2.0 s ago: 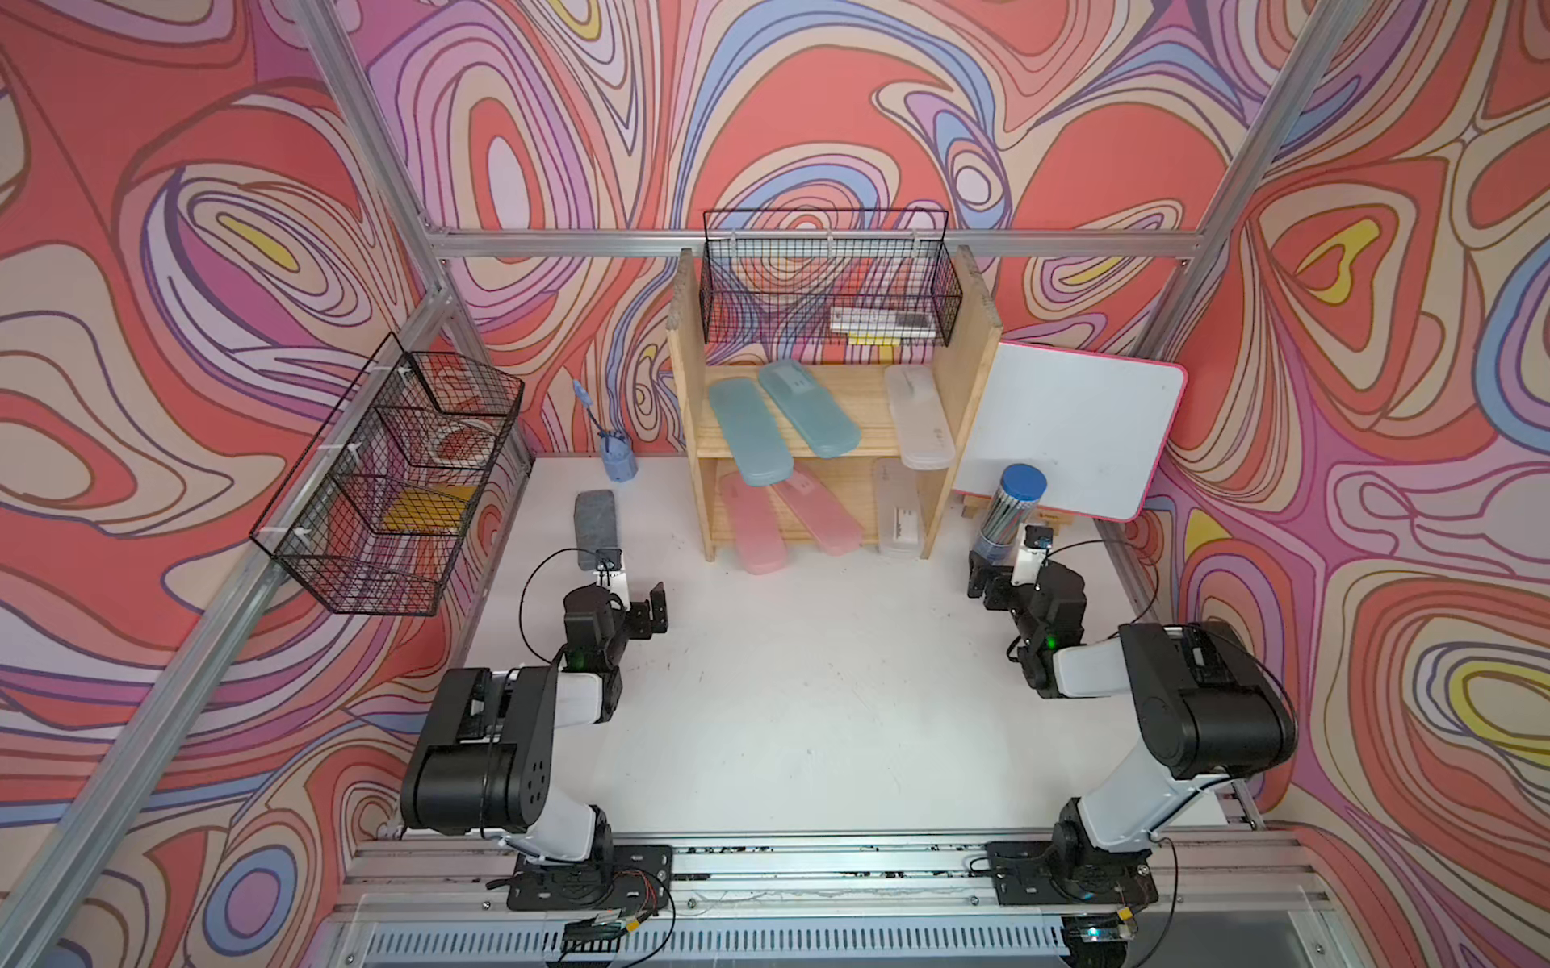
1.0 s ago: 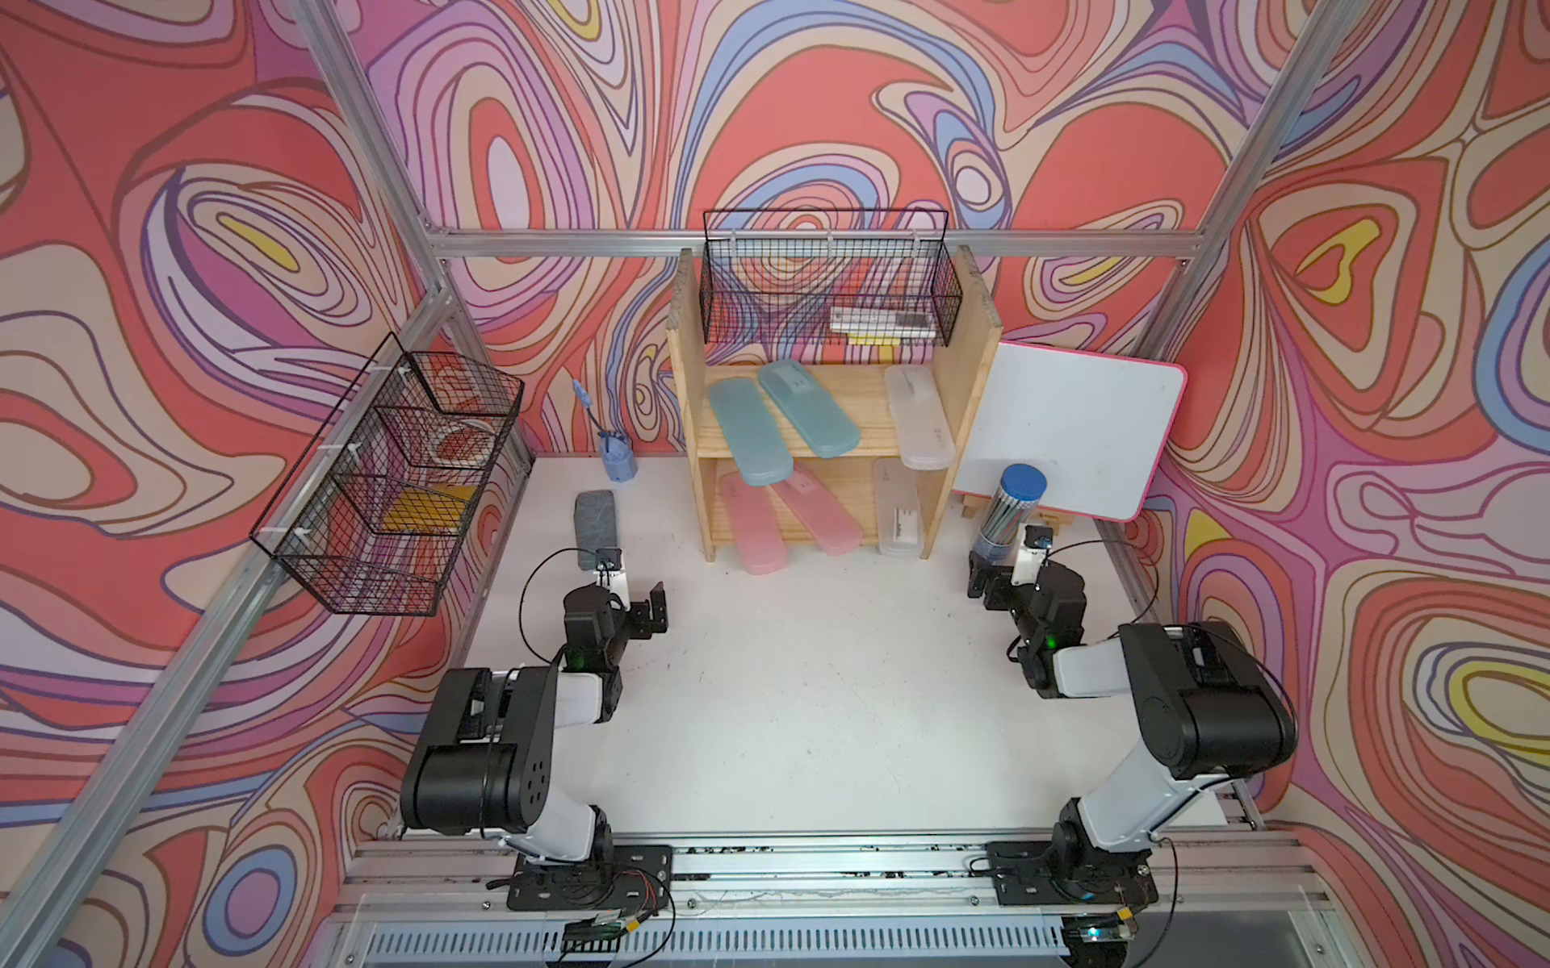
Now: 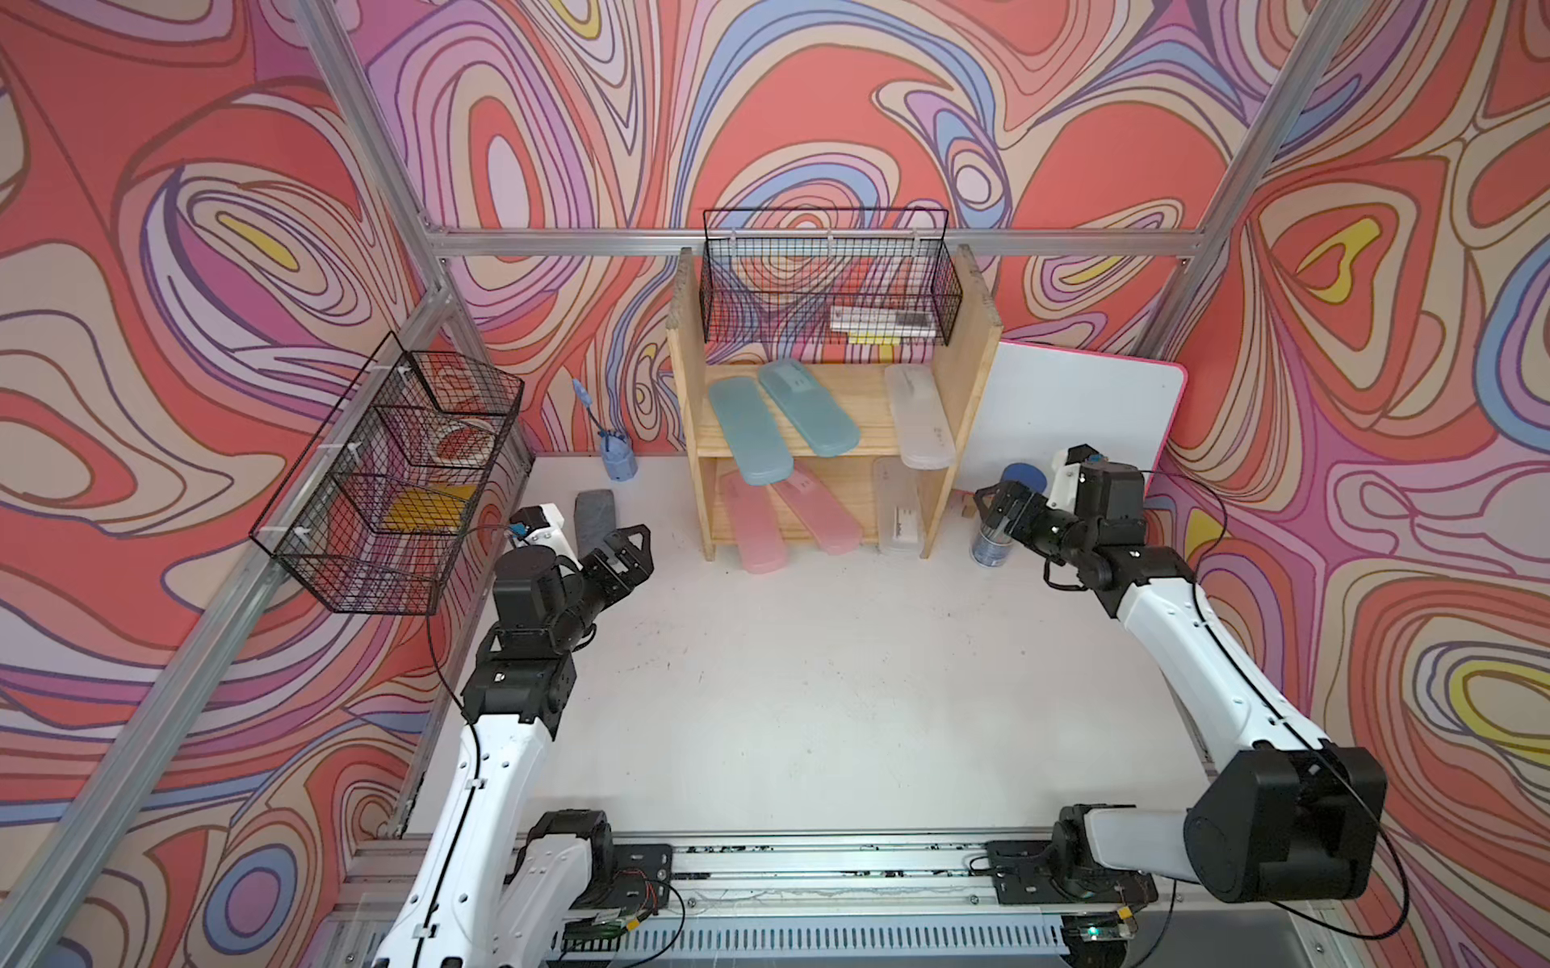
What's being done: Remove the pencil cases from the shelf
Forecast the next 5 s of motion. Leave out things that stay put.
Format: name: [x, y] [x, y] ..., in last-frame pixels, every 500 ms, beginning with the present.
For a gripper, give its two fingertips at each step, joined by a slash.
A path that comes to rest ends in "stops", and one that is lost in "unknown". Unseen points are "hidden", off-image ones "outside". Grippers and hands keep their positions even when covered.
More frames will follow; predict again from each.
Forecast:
light blue pencil case: [748, 428] [748, 428] [748, 428] [748, 428] [754, 423] [756, 464] [758, 560] [770, 577] [777, 574] [775, 577] [773, 607]
robot's left gripper: [600, 561]/[646, 530] [704, 517]/[730, 478] [740, 486]/[755, 454] [754, 469]/[761, 452] [759, 459]/[763, 451] [754, 505]/[757, 498] [742, 615]/[744, 609] [752, 626]/[752, 621] [759, 626]/[758, 621] [760, 628]/[758, 618] [716, 644]/[733, 607]
robot's right gripper: [979, 497]/[1025, 524] [960, 529]/[993, 564] [963, 540]/[992, 570] [967, 546]/[994, 573] [967, 546]/[993, 573] [945, 537]/[968, 564] [859, 555]/[877, 577] [812, 557]/[826, 581] [788, 559]/[796, 575] [784, 554]/[787, 562] [783, 580]/[790, 587]

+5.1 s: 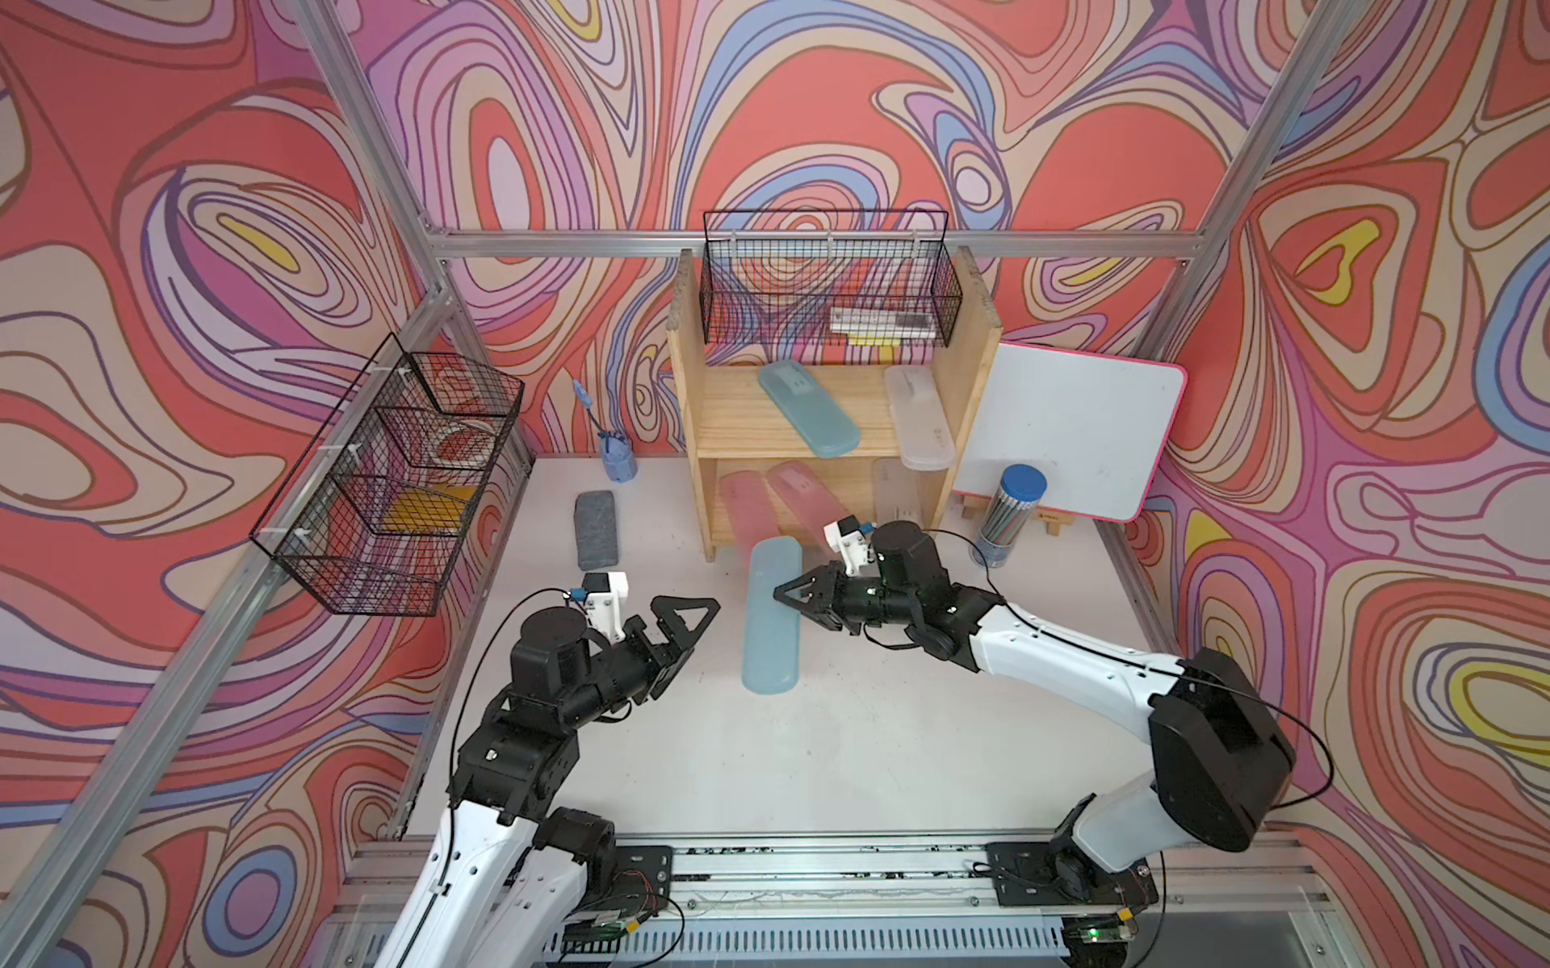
light blue pencil case: [773, 615] [707, 660] [669, 653] [664, 661] stops
robot's left gripper: [693, 644]/[718, 605] [618, 687]/[667, 642] [603, 712]/[651, 665] [609, 707]/[657, 661] [626, 686]/[670, 642] [685, 617]/[715, 571] [760, 533]/[782, 485] [804, 483]/[821, 442] [819, 465]/[831, 433] [825, 455]/[834, 432] [833, 449]/[838, 437]
robot's right gripper: [776, 594]/[783, 600] [703, 642]/[713, 646] [668, 637]/[678, 642] [657, 636]/[680, 649] [681, 623]/[720, 640] [744, 603]/[798, 613] [831, 587]/[889, 599] [866, 580]/[923, 589] [887, 577]/[942, 587] stops

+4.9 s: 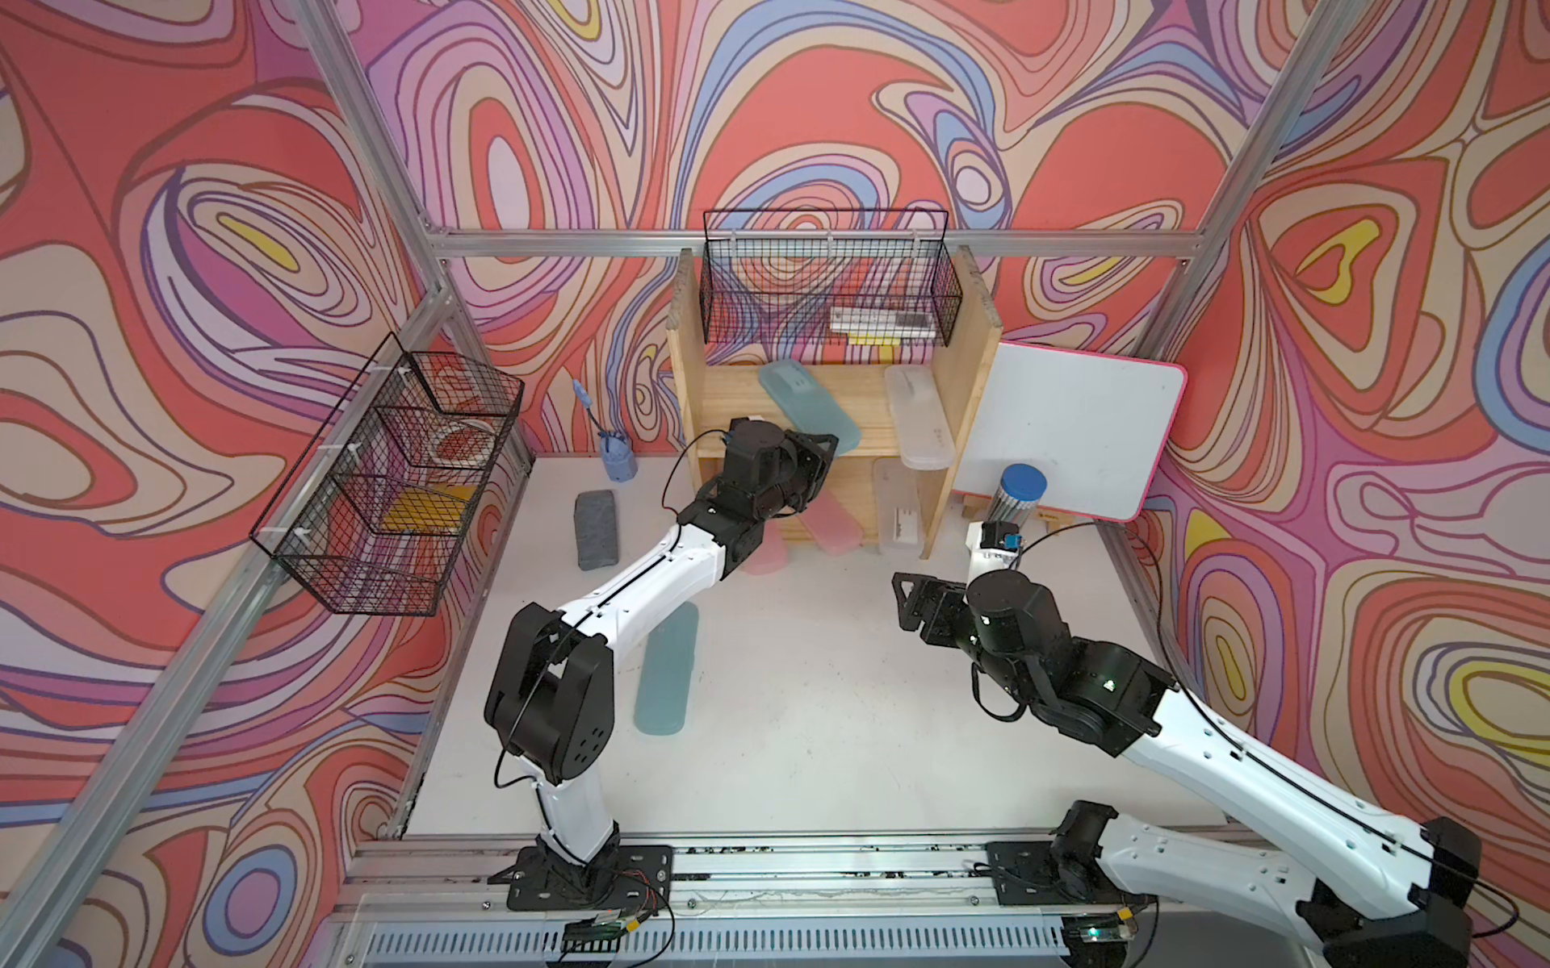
teal pencil case with label: [809, 407] [802, 411] [796, 435] [800, 445] [818, 454] [829, 476] [826, 491] [836, 520] [806, 634] [756, 658] [725, 659]
robot's left gripper: [832, 451]/[838, 437] [827, 452]/[831, 442] [816, 480]/[819, 472] [805, 494]/[807, 487] [811, 507]/[812, 501] [808, 541]/[807, 536] [806, 563]/[805, 558] [763, 594]/[776, 557] [683, 636]/[720, 593] [656, 654]/[696, 609] [644, 669]/[684, 623]
robot's right gripper: [898, 578]/[953, 588] [897, 578]/[951, 589] [883, 563]/[934, 575] [851, 511]/[881, 534] [842, 484]/[858, 514] [847, 476]/[854, 502] [835, 475]/[835, 485] [840, 507]/[843, 516] [806, 620]/[814, 625] [751, 648]/[761, 652] [723, 647]/[732, 652]

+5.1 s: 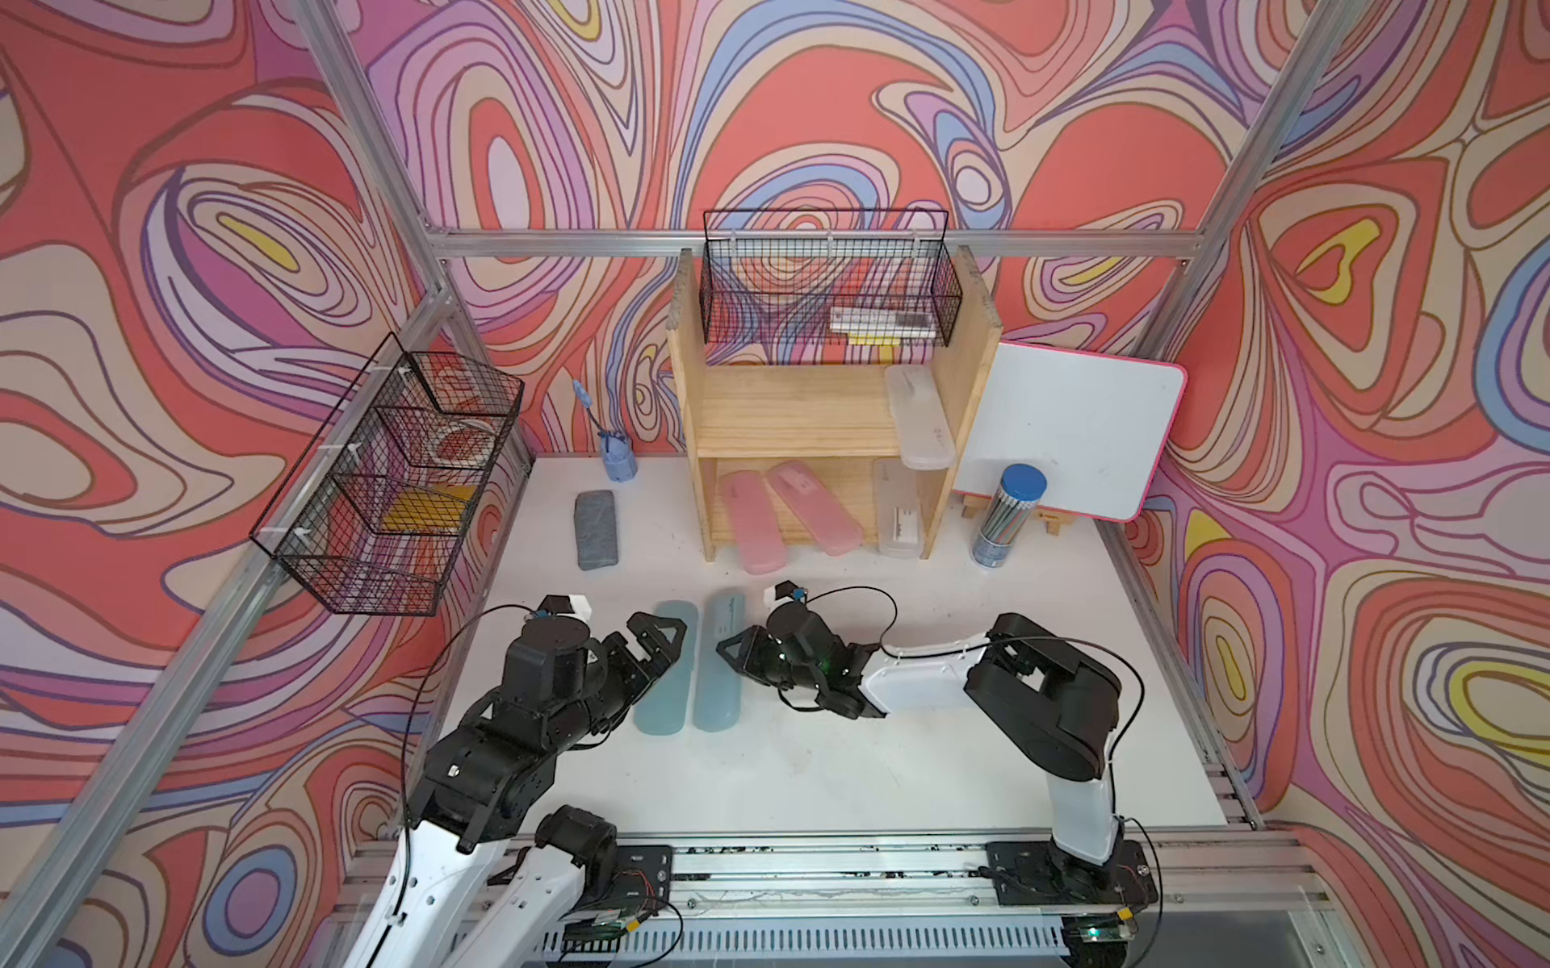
robot's left gripper: [643, 671]/[683, 624] [642, 677]/[682, 629] [642, 679]/[682, 631] [643, 678]/[683, 629] [690, 637]/[725, 592] [772, 569]/[801, 523] [860, 510]/[885, 466] [895, 481]/[914, 446] [912, 468]/[925, 445] [920, 452]/[925, 442] [909, 463]/[913, 455]
robot's right gripper: [719, 648]/[729, 653] [717, 652]/[727, 658] [711, 649]/[733, 662] [713, 652]/[744, 668] [738, 616]/[781, 630] [839, 594]/[890, 609] [910, 575]/[972, 593] [945, 575]/[1007, 596] [961, 575]/[1023, 598] stops

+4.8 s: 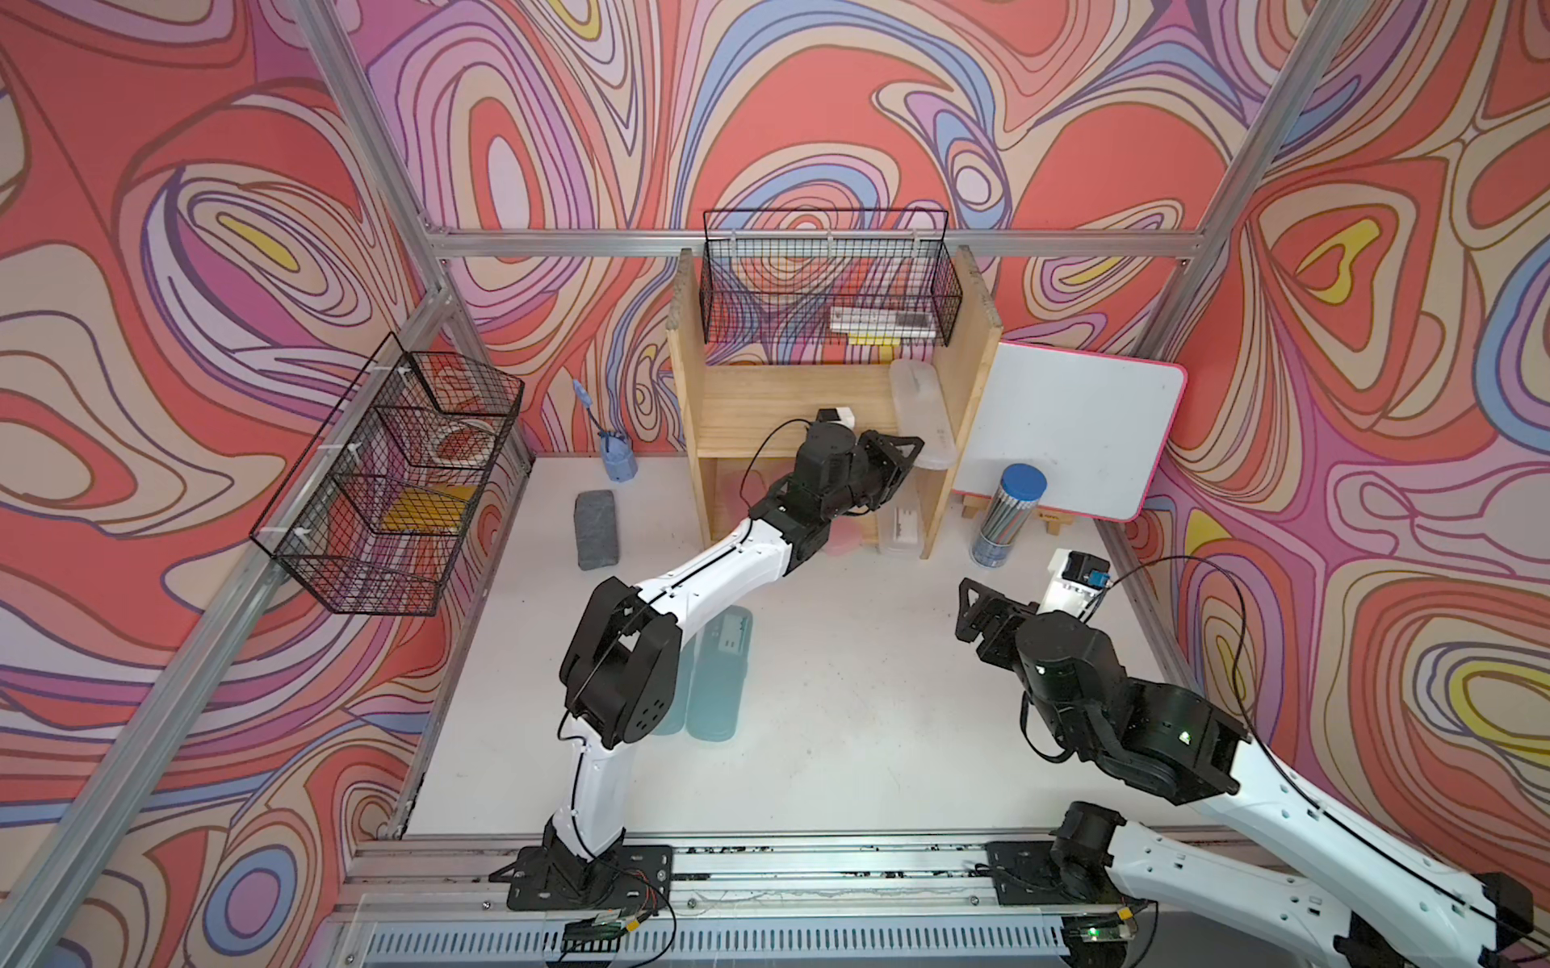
clear white pencil case: [920, 411] [872, 455] [817, 497] [810, 515] [815, 516] [817, 534] [818, 565] [813, 608] [794, 650] [782, 658] [773, 664]
robot's left gripper: [921, 451]/[925, 442] [864, 493]/[868, 485] [790, 546]/[793, 539] [790, 571]/[791, 565] [790, 570]/[791, 564] [792, 569]/[792, 563] [780, 597]/[788, 563] [689, 645]/[722, 601] [664, 671]/[703, 624] [656, 680]/[696, 633] [654, 682]/[694, 636]
robot's right gripper: [967, 584]/[1029, 607] [916, 593]/[973, 609] [854, 535]/[885, 558] [827, 508]/[839, 532] [826, 511]/[838, 535] [820, 500]/[823, 512] [819, 511]/[822, 519] [815, 601]/[822, 607] [789, 645]/[798, 650] [777, 651]/[786, 656] [766, 655]/[775, 660]

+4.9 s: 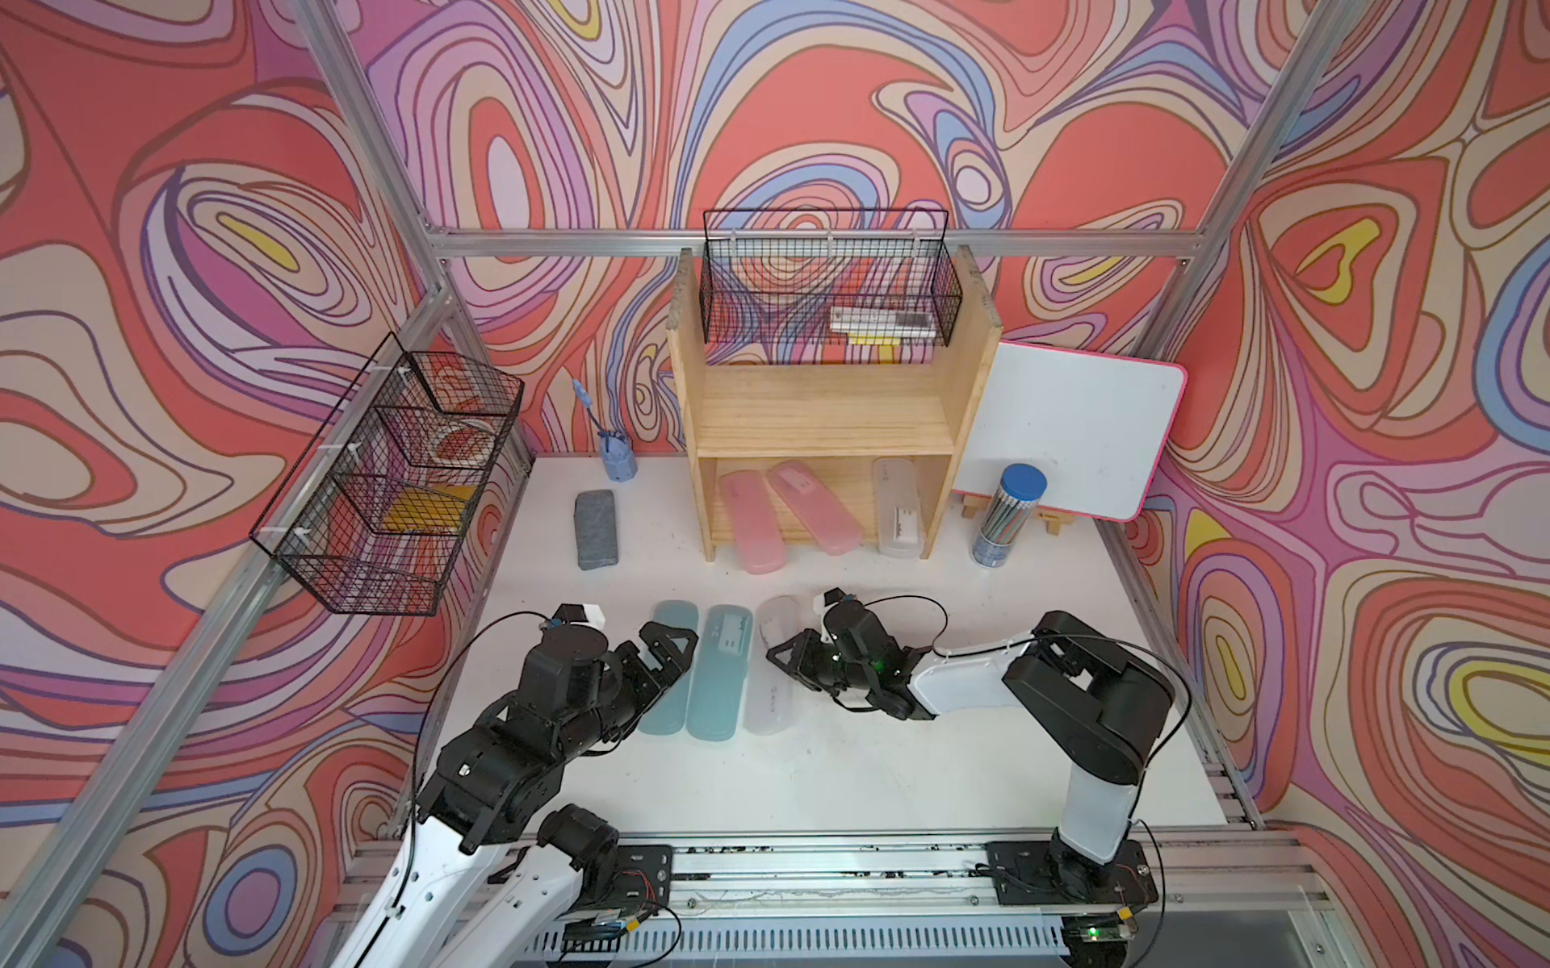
pink pencil case: [753, 520] [753, 520] [753, 520] [753, 520] [753, 520] [753, 520] [753, 520] [755, 517] [756, 522] [758, 532] [771, 556]
robot's left gripper: [654, 682]/[694, 635] [653, 683]/[694, 636] [659, 678]/[698, 631] [707, 644]/[744, 601] [722, 605]/[754, 570] [744, 585]/[766, 561] [750, 570]/[766, 549] [755, 562]/[764, 549] [758, 552]/[762, 547] [757, 572]/[760, 567] [757, 610]/[758, 606]
robot's right gripper: [769, 655]/[778, 661] [757, 652]/[774, 664] [765, 649]/[795, 666] [790, 631]/[842, 644] [822, 614]/[877, 622] [839, 614]/[896, 617] [846, 613]/[904, 614] [848, 614]/[906, 615] [851, 611]/[908, 613] [838, 607]/[889, 615] [817, 578]/[845, 599]

